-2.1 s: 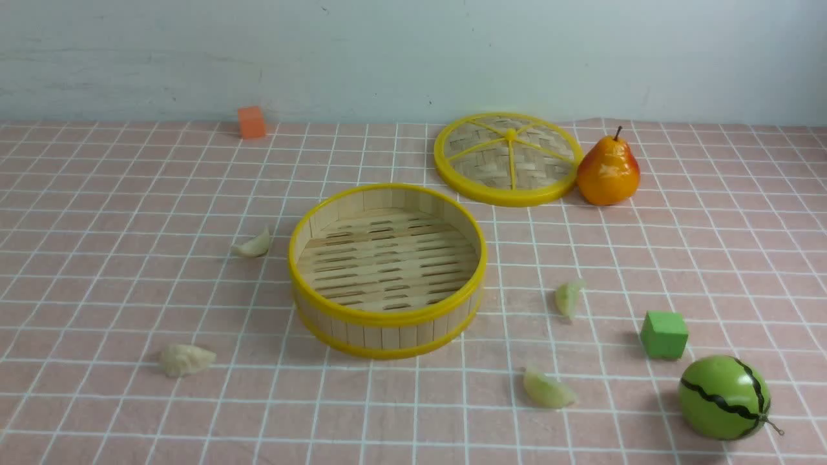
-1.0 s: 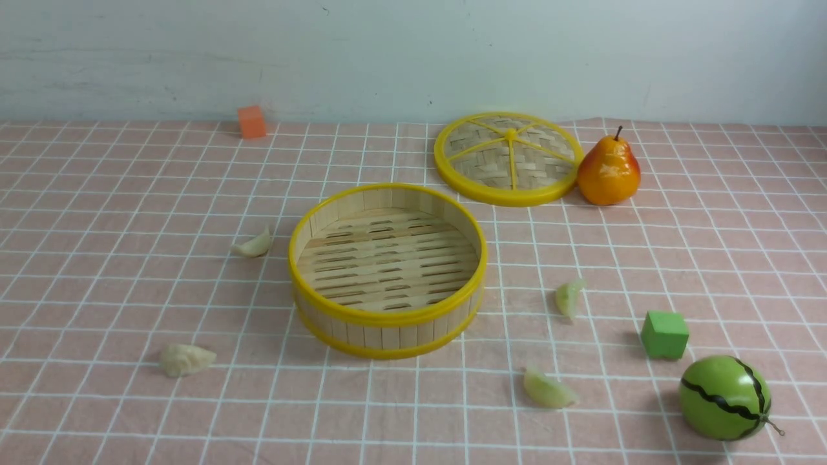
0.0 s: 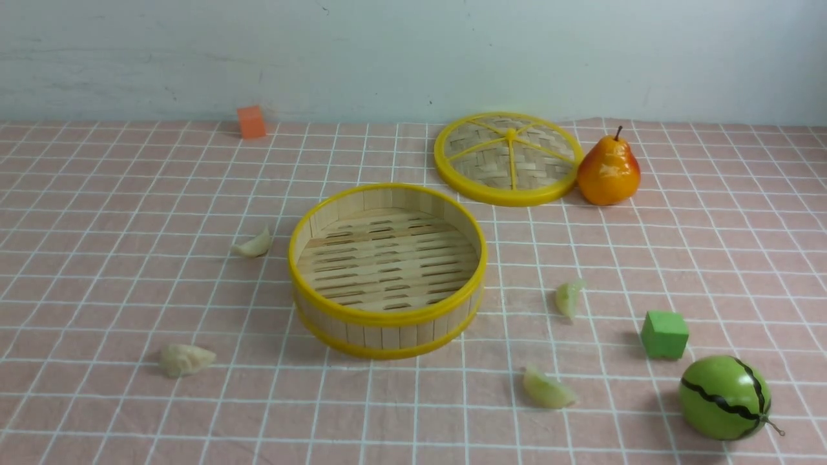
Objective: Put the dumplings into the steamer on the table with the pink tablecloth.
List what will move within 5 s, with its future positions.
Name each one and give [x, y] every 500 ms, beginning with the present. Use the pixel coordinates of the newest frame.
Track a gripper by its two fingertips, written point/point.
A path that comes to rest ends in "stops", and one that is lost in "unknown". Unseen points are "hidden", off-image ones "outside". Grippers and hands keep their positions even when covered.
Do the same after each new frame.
white dumpling: [255, 244] [255, 244] [255, 244] [281, 241] [314, 238] [341, 236] [346, 242] [346, 242] [346, 242] [346, 242] hidden
white dumpling: [185, 359] [185, 359] [185, 359] [185, 359] [185, 359] [185, 359] [185, 359] [185, 358] [187, 353] [225, 313] [324, 285]
robot's left gripper: outside [37, 204]/[37, 204] [245, 214]/[249, 214] [256, 233]/[289, 246] [265, 194]/[287, 194] [347, 236]/[369, 237] [196, 113]/[247, 114] [163, 328]/[199, 304] [172, 363]/[210, 339] [182, 300]/[206, 289] [359, 228]/[382, 225]
robot's right gripper: outside outside [690, 410]/[690, 410] [683, 421]/[683, 421] [677, 413]/[678, 413] [674, 412]/[674, 411] [682, 432]/[682, 432] [671, 429]/[672, 429] [662, 433]/[664, 432] [660, 430]/[662, 429] [654, 419]/[657, 417]

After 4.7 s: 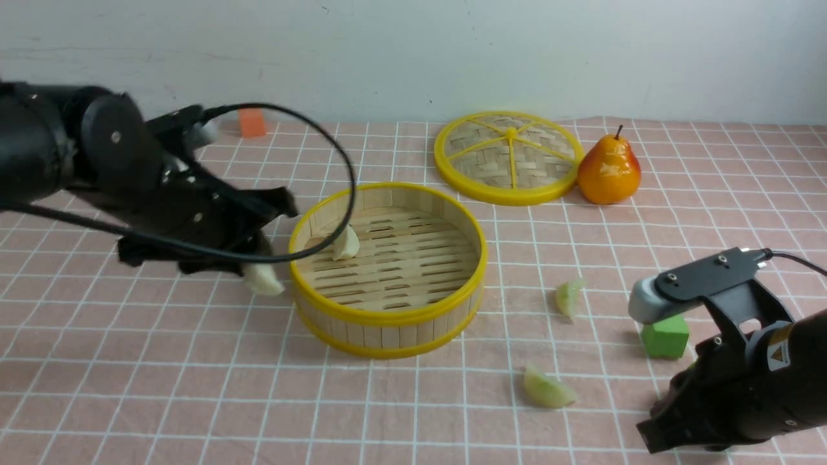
white dumpling: [261, 276] [366, 291] stops
pale green dumpling: [569, 300] [569, 300] [569, 300] [571, 298] [537, 262] [424, 212] [420, 236] stops
pale green dumpling: [547, 390] [547, 390] [547, 390] [547, 390] [547, 390] [547, 390] [547, 390] [549, 390] [528, 356] [435, 232] [428, 284]
robot's left gripper: [251, 261]/[275, 252] [365, 268]/[387, 270] [364, 136]/[383, 140] [124, 340]/[124, 340] outside outside outside [2, 464]/[2, 464] [4, 463]/[4, 463] stops
robot's right gripper: [657, 422]/[658, 421] [656, 424]/[659, 423] [582, 320]/[629, 309] [541, 287]/[572, 284] [554, 288]/[573, 285] [400, 203]/[418, 198] [415, 217]/[467, 195] [533, 395]/[572, 369] [535, 373]/[550, 362] [424, 259]/[439, 249] [465, 182]/[513, 152]

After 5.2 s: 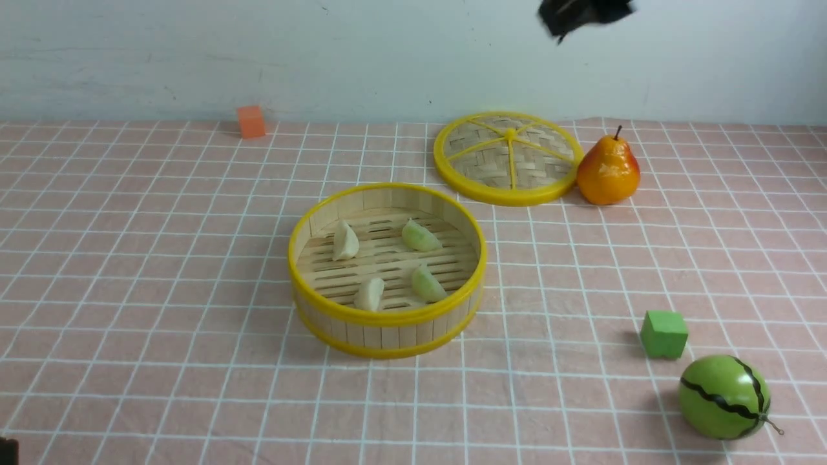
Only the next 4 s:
robot's left gripper: [0, 458]/[3, 459] outside/[3, 461] outside/[2, 462] outside/[2, 463] outside/[2, 463] outside outside stops
robot's right gripper: [549, 21]/outside [732, 256]/[732, 256] outside outside outside stops

